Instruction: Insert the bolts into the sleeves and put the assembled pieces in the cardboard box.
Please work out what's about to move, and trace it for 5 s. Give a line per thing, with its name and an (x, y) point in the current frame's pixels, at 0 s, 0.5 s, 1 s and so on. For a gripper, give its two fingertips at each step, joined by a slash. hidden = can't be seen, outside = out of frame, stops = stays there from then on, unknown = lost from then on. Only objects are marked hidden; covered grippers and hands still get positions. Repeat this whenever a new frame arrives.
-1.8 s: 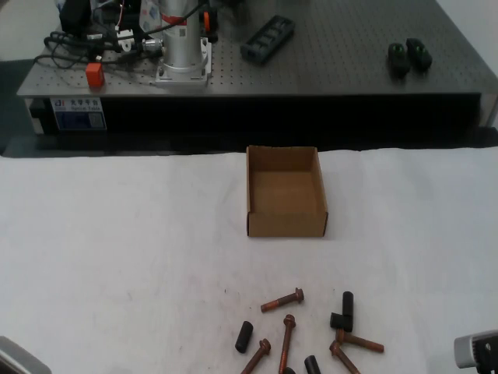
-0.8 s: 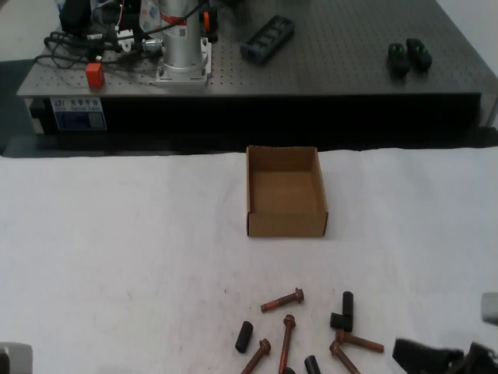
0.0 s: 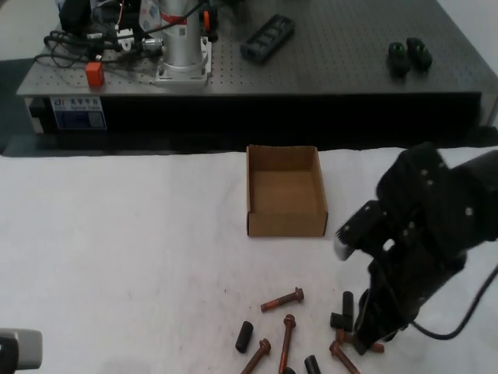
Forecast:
copper flange bolt: (359, 341) (358, 346) (371, 331) (422, 318) (468, 340) (456, 336) (392, 261) (336, 200) (328, 221) (313, 256) (295, 183)
copper flange bolt: (254, 359) (254, 359) (254, 359) (254, 359) (258, 362) (265, 367) hidden hidden hidden (265, 367) (265, 367)
black cylindrical sleeve: (244, 337) (244, 337) (244, 337) (244, 337) (244, 337) (247, 325) (284, 309) (317, 299) (315, 286) (308, 273) (294, 177)
left black gripper: outside outside outside (200, 340)/(220, 348) (234, 338)/(249, 345) (240, 332)/(252, 337) (282, 318)/(292, 328) (320, 310)/(327, 323) (319, 298)/(326, 309) (311, 283)/(319, 295) (293, 182)/(303, 190)
right black gripper: (363, 345)/(378, 333) (356, 348)/(368, 339) (364, 330)/(374, 322) (412, 316)/(421, 309) (454, 342)/(464, 334) (444, 336)/(453, 328) (382, 255)/(391, 248) (328, 191)/(337, 184) (319, 213)/(328, 207) (311, 238)/(322, 228) (386, 212)/(397, 204)

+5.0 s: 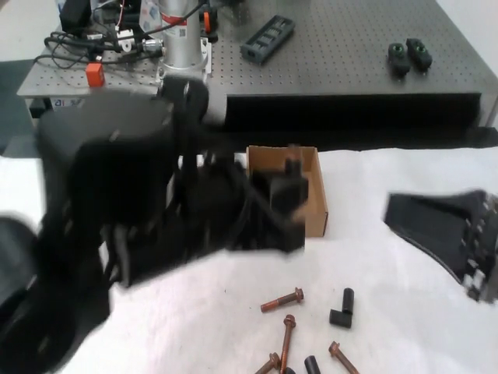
copper flange bolt: (295, 183) (304, 190) (311, 198) (313, 202) stops
copper flange bolt: (265, 367) (265, 367) (265, 367) (265, 367) (265, 367) (265, 367) (265, 367) hidden hidden hidden (307, 253)
black cylindrical sleeve: (294, 177) (303, 184) (311, 194) (313, 199) stops
black cylindrical sleeve: (348, 302) (348, 302) (348, 302) (348, 302) (348, 302) (349, 303) (363, 288) (430, 295) (459, 313) hidden hidden
left black gripper: (293, 182)/(303, 190) (299, 188)/(310, 192) (303, 194)/(317, 196) (284, 150)/(307, 151) (248, 144)/(272, 146) (232, 197)/(254, 202) (230, 280)/(251, 291) (254, 368)/(272, 372) (259, 372)/(269, 372) (277, 316)/(287, 320) (294, 259)/(304, 267)
right black gripper: (386, 212)/(397, 204) (418, 297)/(428, 289) (441, 363)/(452, 356) (394, 328)/(411, 324) (346, 294)/(369, 294) (343, 301)/(360, 302) (360, 295)/(370, 296) (423, 310)/(433, 305) (450, 327)/(460, 320) (454, 347)/(464, 343) (458, 366)/(468, 365)

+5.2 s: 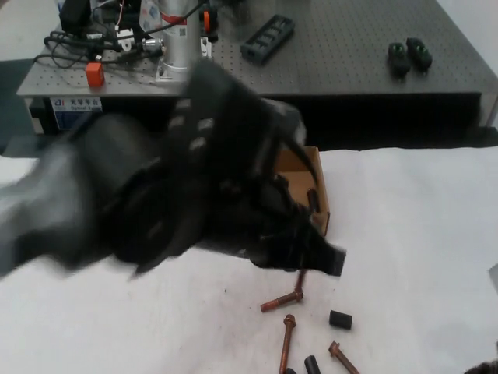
copper flange bolt: (307, 253) (323, 258) (336, 259) (341, 245) (349, 213) (302, 173) (295, 197) (297, 199) (298, 199) (299, 199) hidden
black cylindrical sleeve: hidden hidden (337, 328) (342, 288) (350, 206) (302, 168) (294, 193) (296, 196) (297, 196) (298, 195) hidden
black cylindrical sleeve: (341, 320) (341, 320) (341, 320) hidden (341, 320) (341, 320) (341, 320) (341, 320) hidden hidden (438, 340)
left black gripper: (301, 237)/(311, 245) (321, 239)/(330, 246) (336, 238)/(346, 244) (338, 229)/(350, 236) (333, 235)/(356, 246) (291, 267)/(306, 275) (280, 282)/(295, 290) (276, 288)/(292, 296) (271, 296)/(287, 306) (265, 314)/(282, 327) (272, 315)/(287, 329)
right black gripper: (459, 372)/(469, 372) (388, 357)/(397, 351) (331, 337)/(339, 328) (335, 296)/(344, 288) (341, 209)/(351, 204) (296, 170)/(307, 168) (297, 184)/(310, 183) (327, 167)/(348, 166) (333, 288)/(348, 281) (343, 327)/(355, 320) (396, 338)/(407, 332)

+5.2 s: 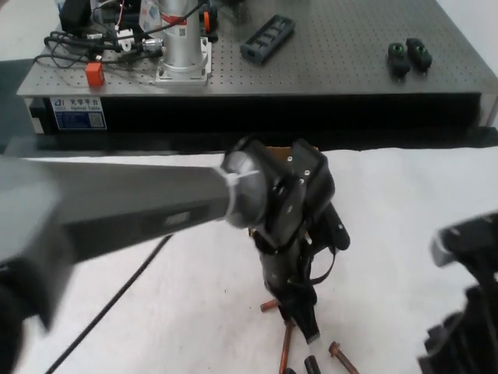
copper flange bolt: (283, 301) (278, 292) (278, 293) (289, 256) (303, 209) (317, 186) (318, 188) (324, 163) (330, 137) (320, 143) (289, 195)
black cylindrical sleeve: (438, 340) (458, 353) (460, 355) (434, 358) (402, 361) (335, 284) (319, 249) (324, 198) (330, 147) (320, 137) (288, 191)
left black gripper: (279, 309)/(292, 323) (267, 288)/(276, 300) (269, 293)/(277, 304) (283, 252)/(291, 261) (300, 199)/(309, 207) (317, 169)/(327, 175) (317, 169)/(328, 175) (304, 202)/(316, 210) (290, 236)/(305, 245) (274, 281)/(292, 291) (256, 346)/(278, 351)
right black gripper: (428, 349)/(439, 344) (447, 365)/(458, 358) (448, 367)/(459, 360) (423, 368)/(432, 361) (391, 369)/(399, 362) (326, 291)/(334, 284) (310, 254)/(318, 248) (316, 202)/(325, 197) (321, 150)/(331, 146) (312, 138)/(324, 136) (282, 186)/(297, 186)

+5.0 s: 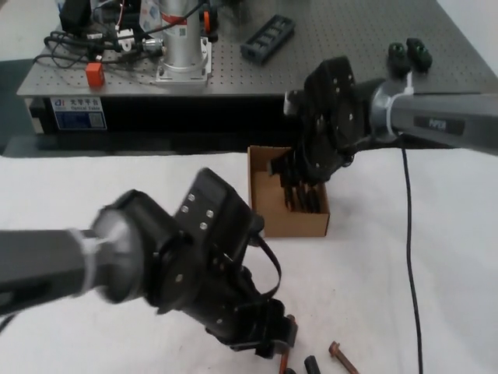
copper flange bolt: (289, 195) hidden hidden hidden (275, 196) stops
copper flange bolt: (286, 344) (286, 344) (276, 339) (236, 312) (201, 275) (222, 262) (272, 243) (295, 235) (297, 240) stops
black cylindrical sleeve: (288, 191) hidden hidden hidden (275, 192) stops
black cylindrical sleeve: (313, 368) (313, 368) (313, 368) (313, 368) hidden hidden (323, 369) (317, 360) (306, 345) (301, 329) (303, 311)
left black gripper: (256, 346)/(278, 351) (282, 341)/(298, 345) (270, 334)/(282, 339) (230, 307)/(242, 312) (195, 265)/(208, 270) (218, 249)/(230, 255) (271, 222)/(281, 229) (295, 209)/(303, 215) (298, 214)/(306, 220) stops
right black gripper: (282, 186)/(297, 186) (339, 147)/(361, 149) (392, 233)/(413, 236) (371, 348)/(391, 350) (318, 372)/(334, 372) (312, 372)/(324, 372) (315, 372)/(325, 372) (309, 366)/(318, 361) (298, 352)/(307, 345) (292, 337)/(301, 327) (293, 317)/(302, 309)

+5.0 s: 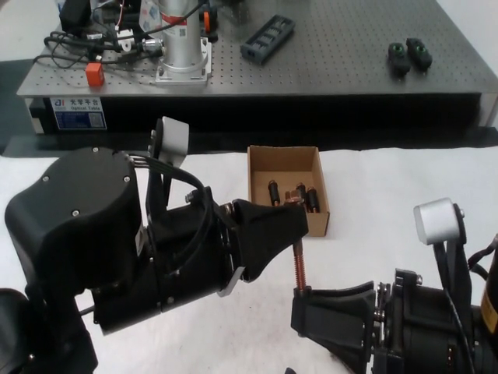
copper flange bolt: (298, 240) (318, 233) (326, 217) (286, 162) (289, 178) (293, 194) stops
copper flange bolt: (345, 361) (345, 361) (345, 361) (345, 361) (345, 361) (345, 361) hidden hidden hidden (336, 333) (356, 221)
black cylindrical sleeve: (303, 311) (320, 260) (325, 209) (285, 157) (288, 173) (292, 189) stops
black cylindrical sleeve: (290, 372) (290, 372) (290, 372) (290, 372) hidden hidden hidden hidden hidden hidden (313, 310)
left black gripper: (298, 215)/(306, 221) (302, 241)/(314, 250) (298, 276)/(313, 286) (259, 340)/(279, 351) (267, 357)/(287, 363) (275, 372)/(296, 372) (259, 357)/(276, 359) (242, 340)/(257, 345) (226, 323)/(237, 330) (255, 294)/(266, 302) (317, 312)/(326, 323)
right black gripper: (293, 317)/(302, 309) (309, 265)/(318, 257) (315, 212)/(325, 206) (279, 160)/(290, 159) (297, 139)/(314, 138) (315, 118)/(338, 118) (323, 202)/(342, 199) (331, 287)/(347, 281) (339, 372)/(351, 363) (330, 334)/(341, 327) (345, 220)/(354, 212)

